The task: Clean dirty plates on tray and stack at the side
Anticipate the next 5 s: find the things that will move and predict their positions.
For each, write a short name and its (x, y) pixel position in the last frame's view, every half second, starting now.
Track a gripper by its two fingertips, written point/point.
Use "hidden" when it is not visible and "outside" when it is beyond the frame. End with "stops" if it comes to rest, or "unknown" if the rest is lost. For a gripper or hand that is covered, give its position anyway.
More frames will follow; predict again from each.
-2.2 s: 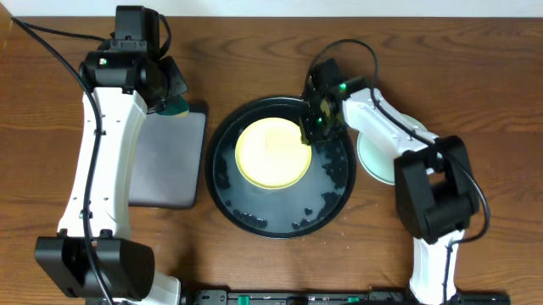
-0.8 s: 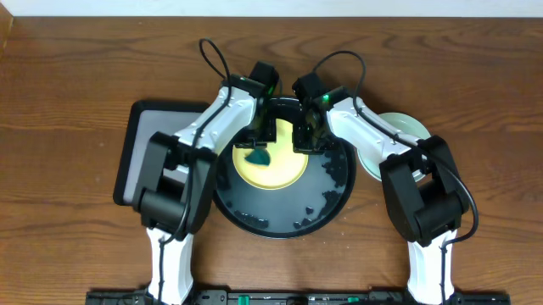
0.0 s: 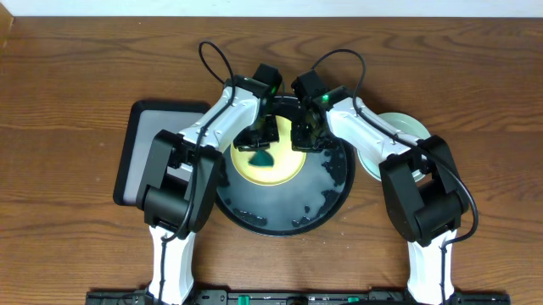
yellow plate: (268, 150) (269, 149) (269, 150) (269, 150) (269, 148) (271, 144) (279, 138) (288, 132) (301, 112) (296, 108) (309, 106)
green and yellow sponge: (260, 152) (266, 146) (252, 160) (255, 155) (254, 143) (247, 128) (215, 118) (184, 108) stops
robot's left gripper: (259, 149)/(261, 149) (258, 139)/(260, 139) (258, 152)/(260, 152) (241, 145)/(243, 144) (276, 131)/(278, 131) (232, 107)/(234, 106) (178, 88)/(180, 88) (175, 96)/(177, 95) stops
robot's right gripper: (304, 148)/(304, 148) (305, 149)/(305, 149) (305, 149)/(305, 149) (304, 148)/(304, 148) (305, 149)/(305, 149) (305, 148)/(305, 148) (305, 149)/(305, 149) (322, 123)/(322, 123) (325, 104)/(325, 104) (324, 96)/(324, 96) (324, 105)/(324, 105)

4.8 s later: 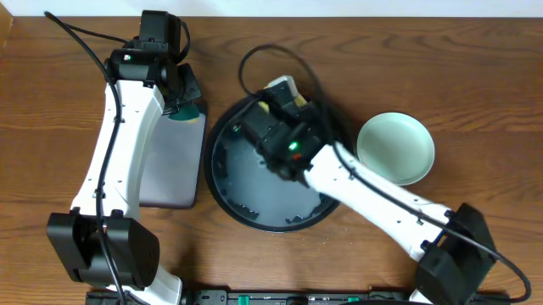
yellow plate: (291, 110) (352, 106) (396, 130) (396, 147) stops
green and yellow sponge: (184, 109) (184, 110) (183, 112) (177, 127) (171, 147) stops
robot's left gripper: (175, 97)/(177, 96) (175, 98)/(177, 97) (174, 99)/(176, 98) (169, 114)/(171, 113) (158, 143)/(178, 138) (146, 138)/(176, 129) (113, 119)/(150, 107) stops
robot's right gripper: (310, 110)/(310, 110) (400, 103)/(400, 103) (447, 148)/(447, 148) (418, 137)/(440, 144) (390, 123)/(423, 128) (386, 103)/(430, 109) (432, 54)/(492, 60) (450, 111)/(516, 118) (420, 155)/(474, 156) (403, 172)/(449, 173) (403, 172)/(449, 173)

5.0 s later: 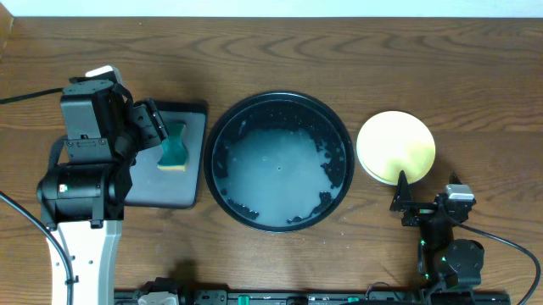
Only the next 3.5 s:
robot's left gripper: (114, 119)/(151, 107) (115, 123)/(152, 111) (112, 137)/(148, 124) (127, 179)/(159, 168) (127, 181)/(162, 173) stops

